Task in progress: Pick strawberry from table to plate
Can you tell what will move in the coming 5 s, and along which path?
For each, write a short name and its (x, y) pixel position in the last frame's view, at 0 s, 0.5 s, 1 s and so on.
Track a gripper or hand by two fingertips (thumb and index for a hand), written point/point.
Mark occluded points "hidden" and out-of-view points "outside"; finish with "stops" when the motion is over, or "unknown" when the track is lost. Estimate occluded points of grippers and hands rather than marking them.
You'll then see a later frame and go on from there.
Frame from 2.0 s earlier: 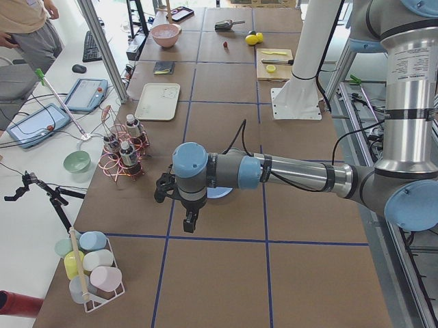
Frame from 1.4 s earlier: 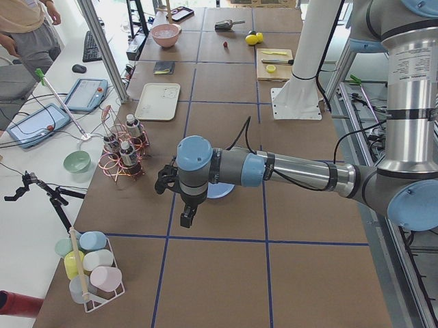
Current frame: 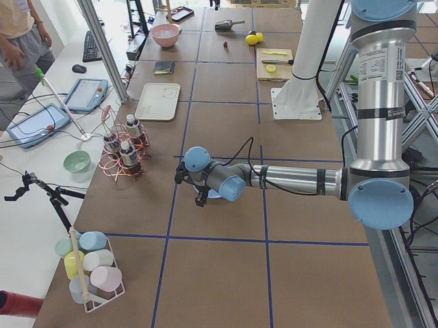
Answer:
blue plate: (215, 180) (215, 180) (215, 179) (216, 166) (217, 153) (215, 112) (228, 88) (227, 95) (226, 97) stops
hand on the left: (23, 56)/(21, 68) (13, 63)/(13, 72) (7, 67)/(8, 72) outside outside outside outside (22, 27)/(22, 32) outside outside (42, 51)/(47, 58)
hand on the right: (43, 40)/(47, 46) (29, 48)/(32, 54) (17, 59)/(19, 66) (19, 69)/(22, 76) (21, 79)/(25, 86) (16, 79)/(21, 86) (22, 81)/(27, 88) (18, 39)/(22, 46) outside outside (36, 44)/(38, 50)
robot's left gripper: (205, 203)/(212, 185) (207, 206)/(211, 189) (207, 204)/(212, 189) (209, 196)/(210, 193) (211, 171)/(211, 170) (212, 127)/(212, 126) (229, 105)/(229, 104) (228, 109)/(228, 108) (227, 112)/(227, 112) (225, 114)/(225, 110) (220, 112)/(220, 97)

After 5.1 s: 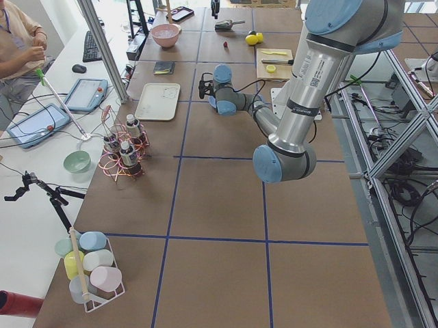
hand on the left: (42, 51)/(47, 58) (54, 58)/(59, 61) (65, 64)/(71, 63) (75, 71)/(82, 66) stops
hand on the right: (36, 44)/(38, 50) (44, 44)/(45, 50) (52, 45)/(52, 50) (59, 45)/(58, 50) stops
robot's left gripper: (218, 110)/(218, 95) (217, 109)/(217, 93) (217, 108)/(217, 93) (217, 109)/(217, 93) (217, 109)/(217, 93) (217, 110)/(217, 94) (217, 112)/(217, 96) (215, 119)/(216, 103) (214, 125)/(216, 109) stops
robot's right gripper: (216, 21)/(213, 18) (218, 36)/(218, 32) (222, 43)/(221, 38) (225, 47)/(224, 42) (225, 49)/(225, 46) (224, 48)/(224, 46) (221, 49)/(220, 47) (220, 66)/(220, 65) (229, 87)/(229, 84) (229, 100)/(229, 96) (228, 100)/(229, 97)

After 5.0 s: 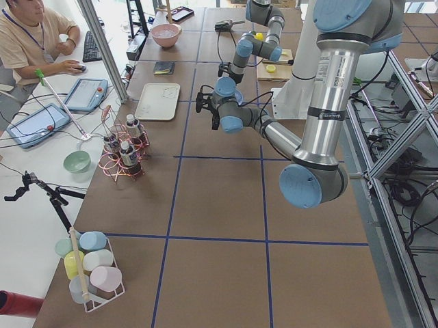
hand on the left: (76, 71)/(84, 68) (77, 73)/(85, 70) (67, 75)/(74, 75) (50, 78)/(55, 82) (33, 82)/(36, 90) (26, 82)/(29, 90) (22, 81)/(27, 87) (18, 83)/(24, 89) (14, 90)/(18, 96) (16, 77)/(22, 82) (18, 64)/(25, 67)
hand on the right: (60, 45)/(58, 50) (60, 45)/(58, 50) (59, 45)/(58, 50) (59, 45)/(57, 50) (58, 46)/(57, 51) (58, 46)/(56, 51) (57, 46)/(55, 51) (57, 46)/(55, 50) (58, 46)/(55, 50) (51, 46)/(50, 51) (45, 46)/(44, 52)
robot's left gripper: (214, 127)/(216, 111) (214, 127)/(216, 111) (214, 128)/(216, 111) (214, 128)/(216, 112) (214, 128)/(216, 112) (214, 128)/(216, 112) (211, 133)/(214, 117) (200, 164)/(209, 147) (187, 212)/(202, 192) (196, 229)/(207, 206) (206, 232)/(213, 208)
robot's right gripper: (228, 100)/(229, 97) (225, 99)/(225, 96) (224, 100)/(225, 96) (223, 102)/(224, 99) (223, 103)/(224, 99) (223, 103)/(224, 97) (218, 85)/(220, 77) (211, 53)/(211, 45) (212, 19)/(210, 13) (222, 1)/outside (226, 3)/outside

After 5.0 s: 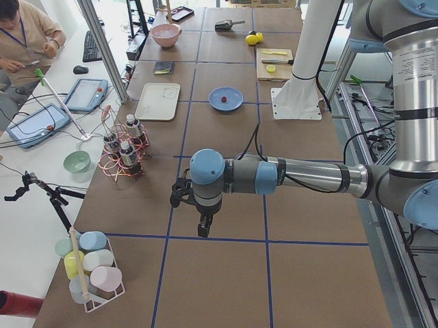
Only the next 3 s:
hand on the left: (18, 64)/(25, 67) (27, 58)/(33, 62) (31, 59)/(36, 64) (21, 73)/(26, 81) (17, 79)/(23, 88) stops
hand on the right: (45, 46)/(44, 52) (44, 50)/(41, 54) (42, 54)/(38, 59) (38, 63)/(36, 69) (34, 68)/(33, 75) (30, 70)/(29, 77) (25, 71)/(25, 79)
robot's left gripper: (206, 232)/(213, 208) (194, 227)/(205, 204) (193, 226)/(204, 204) (196, 230)/(206, 207) (202, 232)/(209, 208) (205, 238)/(211, 214) (205, 240)/(211, 216)

